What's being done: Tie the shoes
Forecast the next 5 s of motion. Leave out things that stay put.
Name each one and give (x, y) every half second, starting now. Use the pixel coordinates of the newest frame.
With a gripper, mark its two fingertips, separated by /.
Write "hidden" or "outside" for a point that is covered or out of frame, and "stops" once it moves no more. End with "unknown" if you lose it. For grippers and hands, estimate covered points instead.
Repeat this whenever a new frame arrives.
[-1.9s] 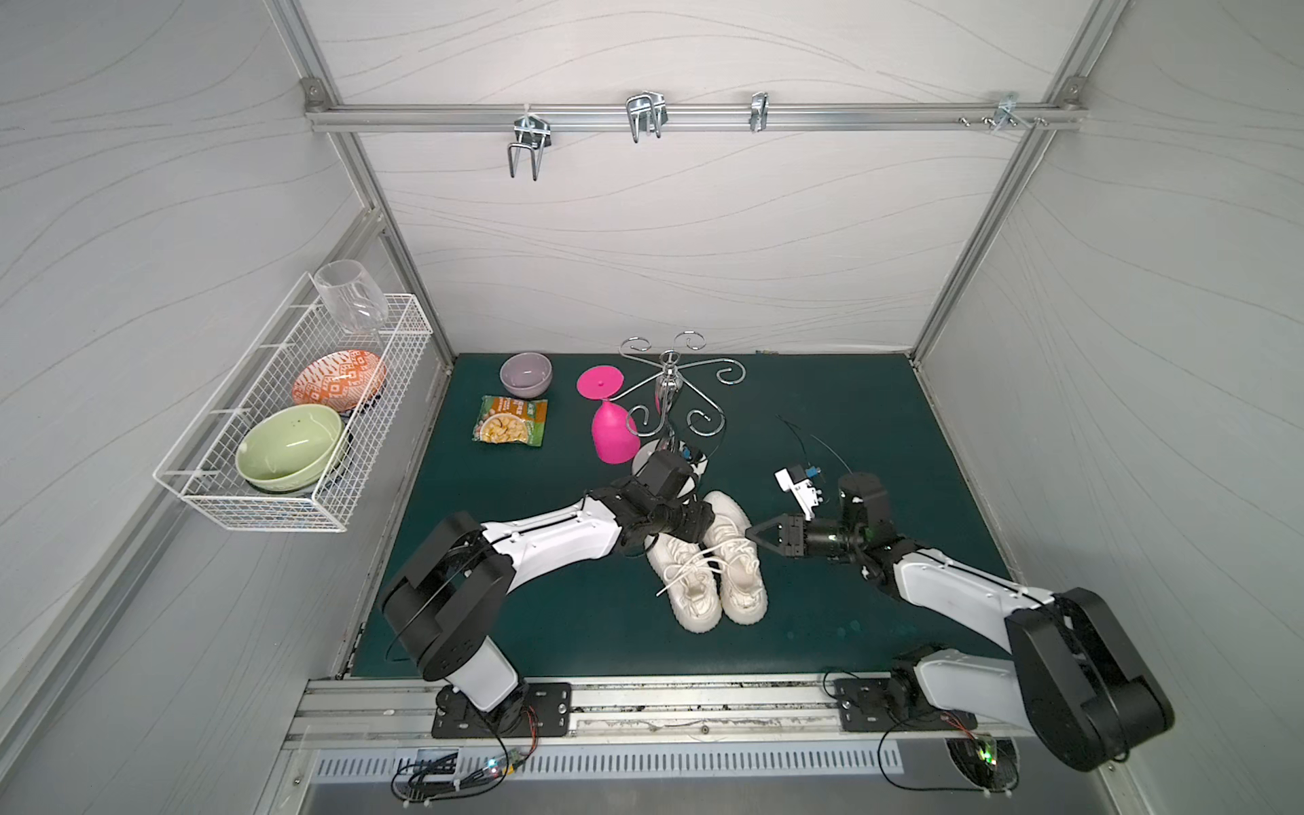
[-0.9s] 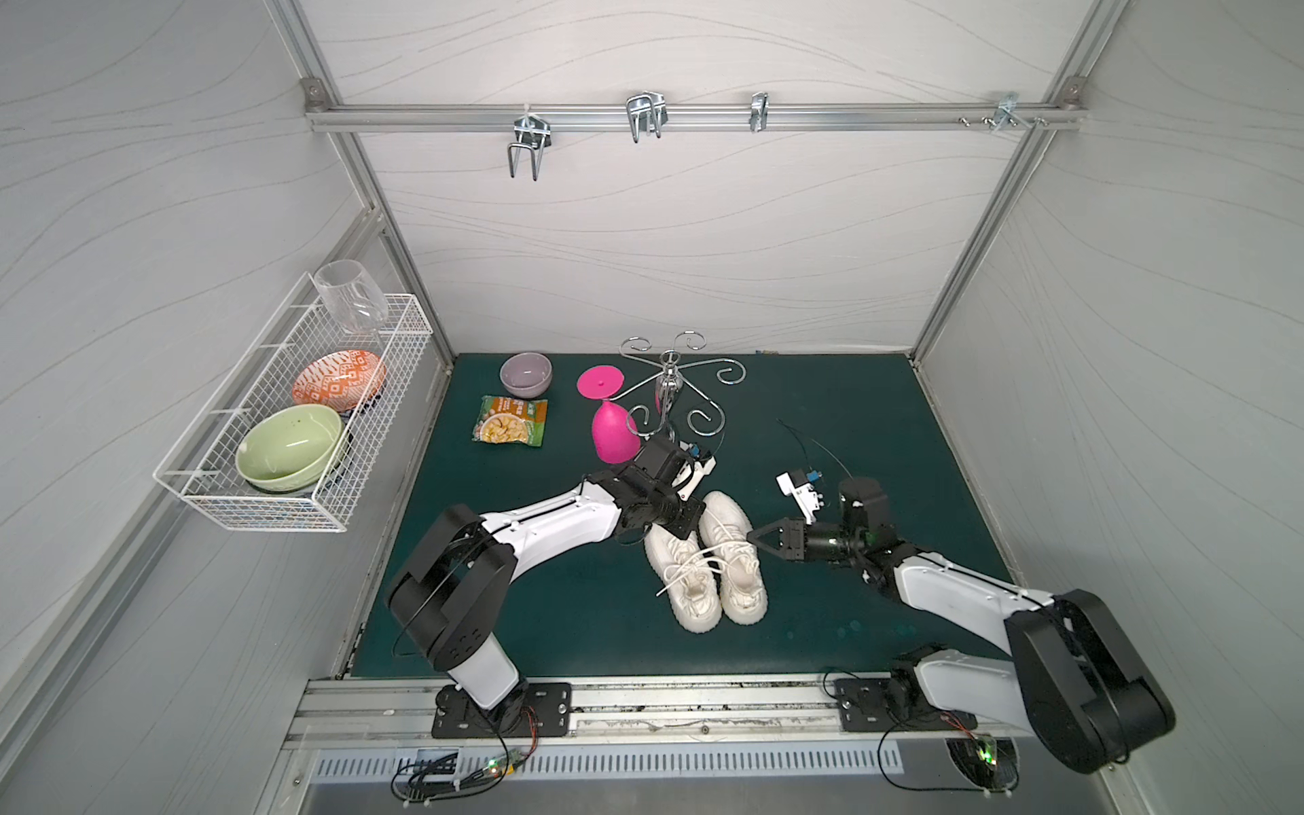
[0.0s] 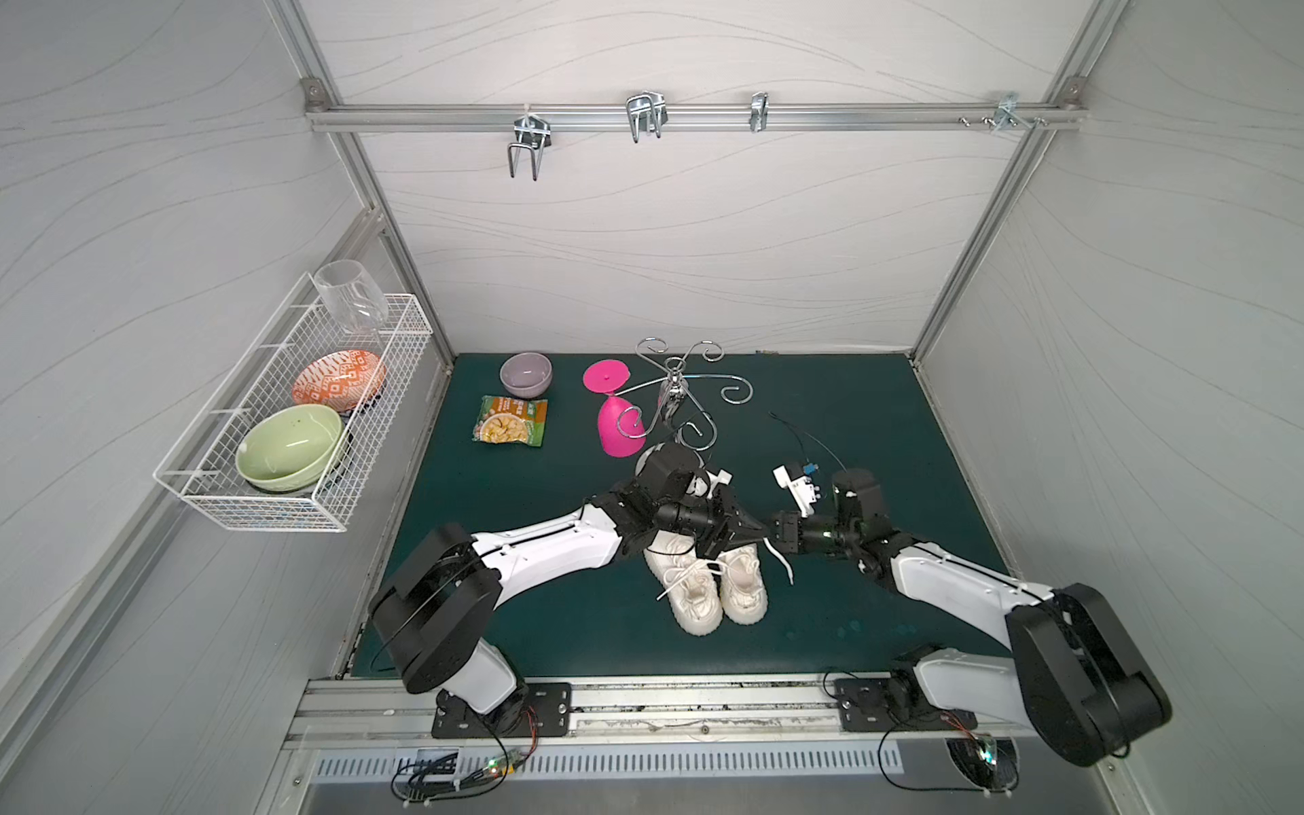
left gripper: (770, 530)/(764, 536) (743, 562)/(735, 570) (734, 559)/(726, 567) (742, 542)/(729, 554) (746, 536)/(729, 550) (741, 539)/(722, 556) (739, 535)/(727, 545) stops
right gripper: (764, 528)/(766, 538) (746, 521)/(748, 530) (740, 523)/(742, 529) (740, 524)/(742, 530) (742, 522)/(744, 528) (738, 532)/(741, 539) (730, 574)/(738, 587) (722, 599)/(733, 615) (728, 596)/(740, 612) (762, 568)/(772, 587) (760, 559)/(767, 570)

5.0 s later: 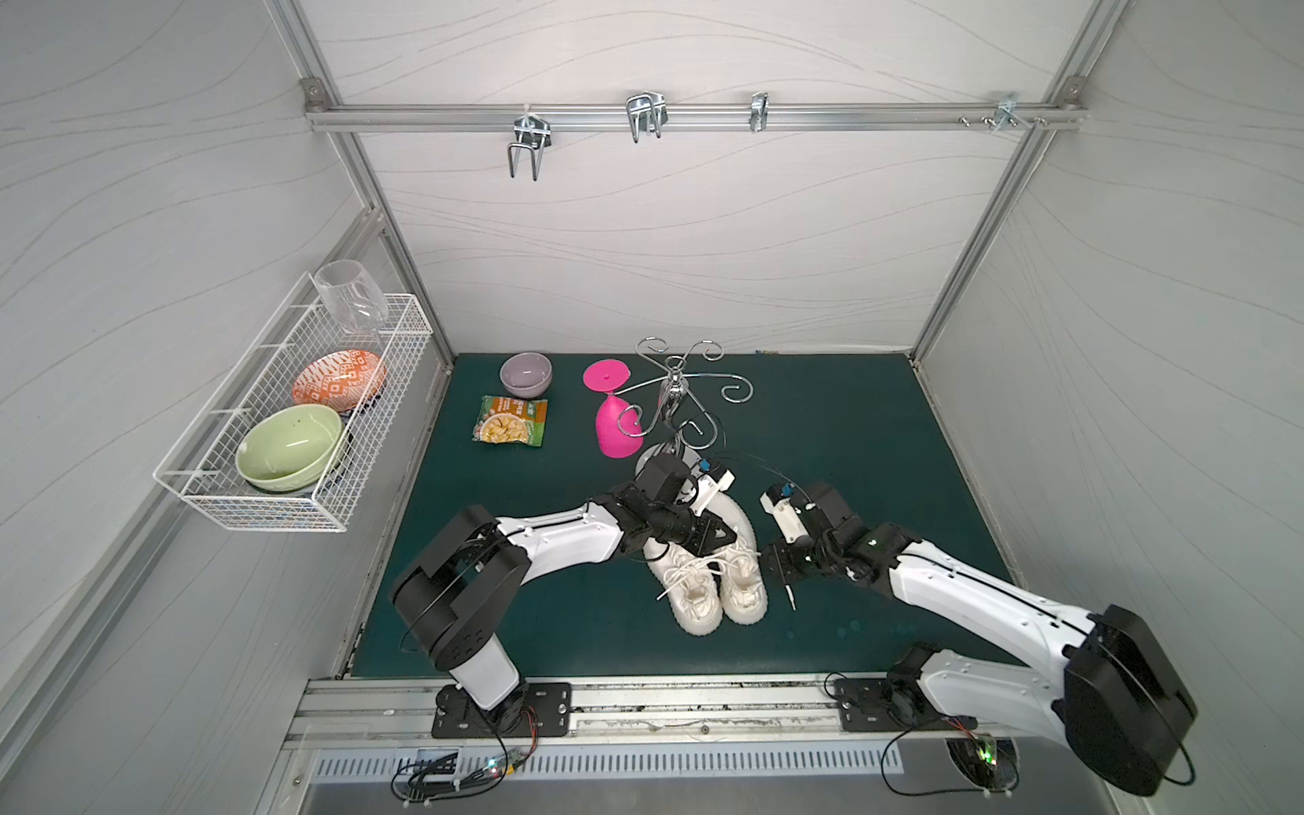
right gripper: (760, 558)/(766, 568) (754, 548)/(758, 556) (747, 540)/(750, 548) (740, 545)/(744, 553) (741, 547)/(745, 555) (745, 553)/(749, 561) (751, 544)/(756, 553) (746, 538)/(751, 549) (742, 542)/(748, 552) stops

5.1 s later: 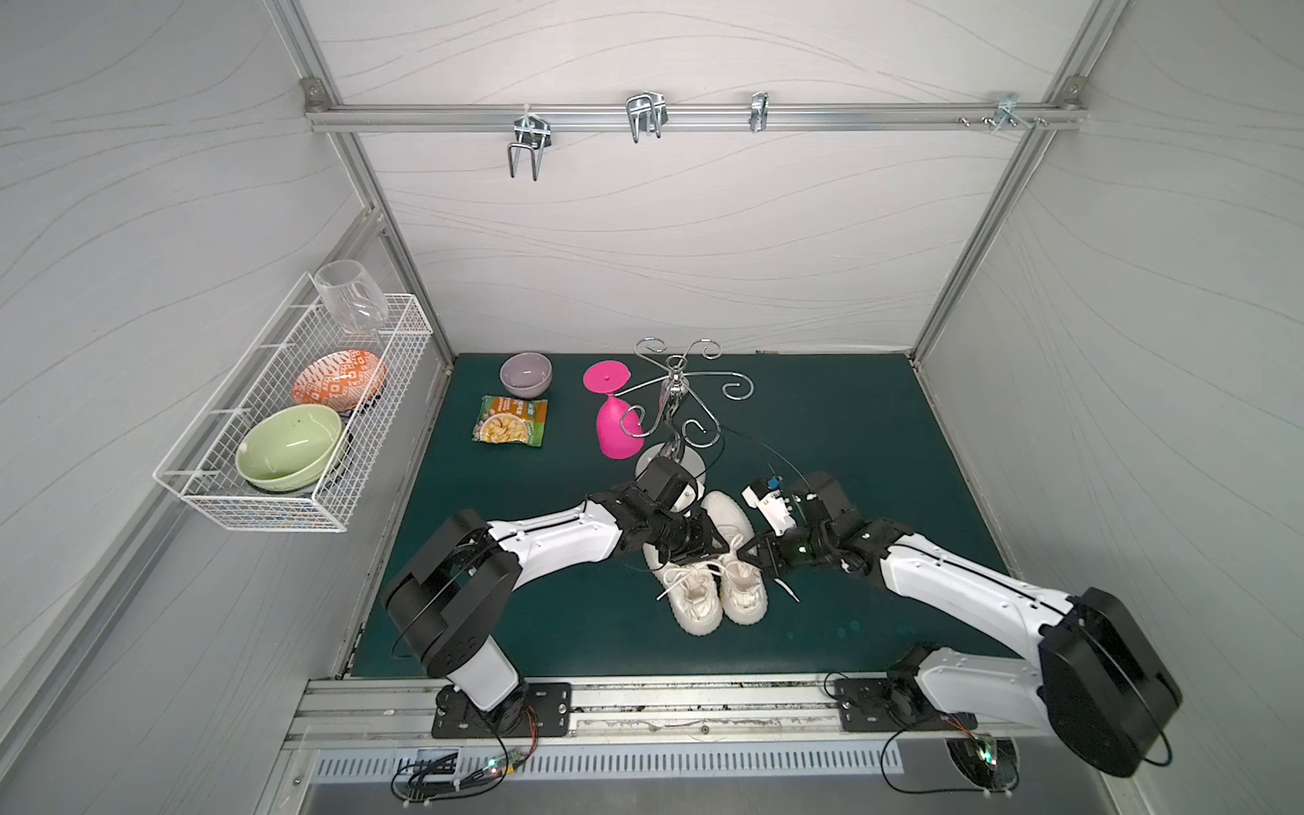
right gripper: (736, 552)/(742, 560) (738, 552)/(744, 560) (742, 552)/(748, 560) (749, 553)/(755, 562) (757, 554)/(763, 564) (751, 564)/(758, 573) (761, 562)/(767, 571) (756, 549)/(762, 559) (741, 533)/(747, 543) (733, 535)/(739, 545) (731, 544)/(738, 552)

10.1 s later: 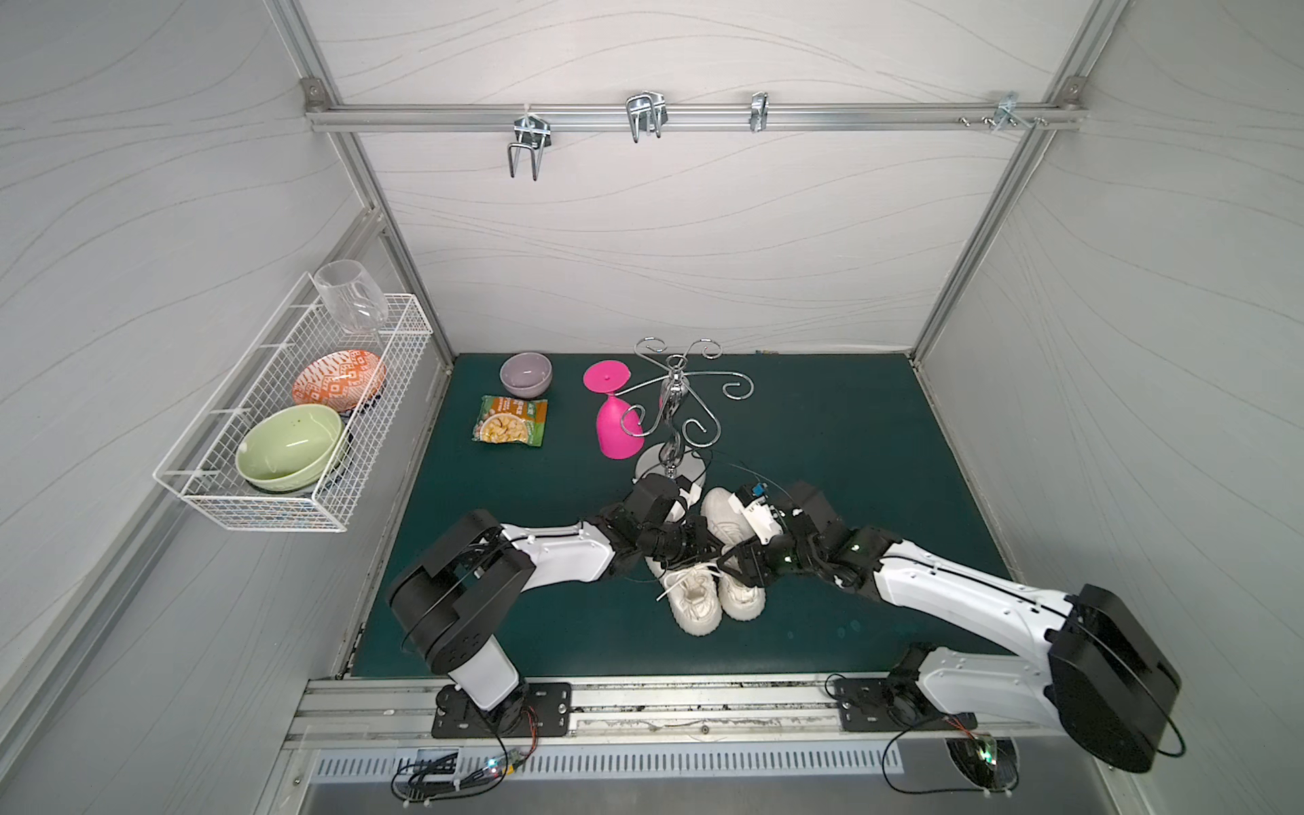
left gripper: (725, 546)/(719, 554) (725, 546)/(719, 554) (721, 545)/(716, 553) (710, 544)/(706, 550) (710, 543)/(705, 550) (726, 540)/(722, 548) (718, 542)/(714, 549) (706, 544)/(702, 550) (705, 542)/(700, 551) (688, 527)/(683, 548) (577, 503)/(584, 533)
right gripper: (719, 556)/(731, 577) (717, 548)/(733, 568) (732, 541)/(738, 550) (751, 539)/(755, 547) (758, 544)/(762, 552) (758, 544)/(762, 552) (762, 544)/(766, 552) (767, 544)/(771, 552) (768, 542)/(772, 553) (774, 524)/(779, 547) (842, 488)/(843, 513)

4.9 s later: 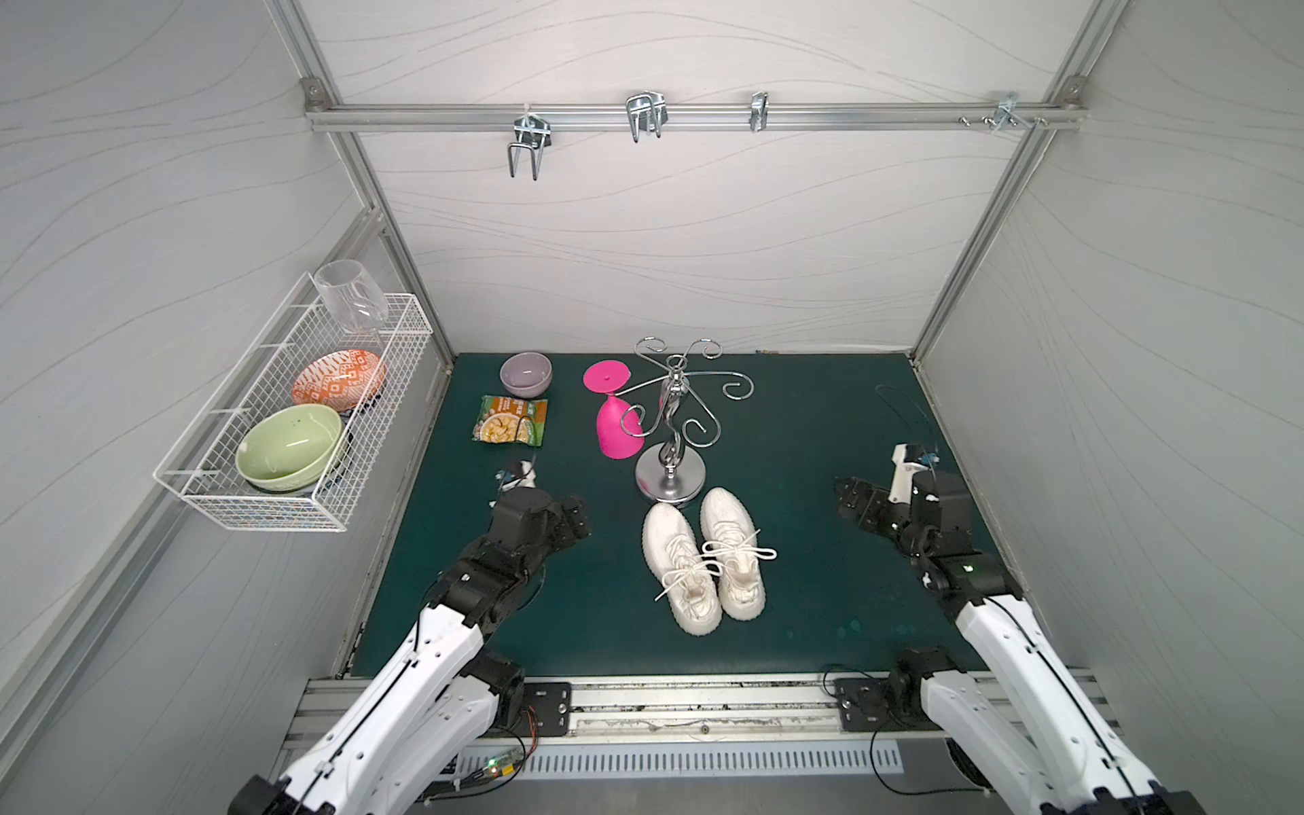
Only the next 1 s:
left gripper: (581, 501)/(589, 532) (560, 511)/(564, 536) (548, 467)/(552, 489)
right gripper: (837, 485)/(840, 511) (862, 499)/(858, 522) (840, 458)/(837, 481)

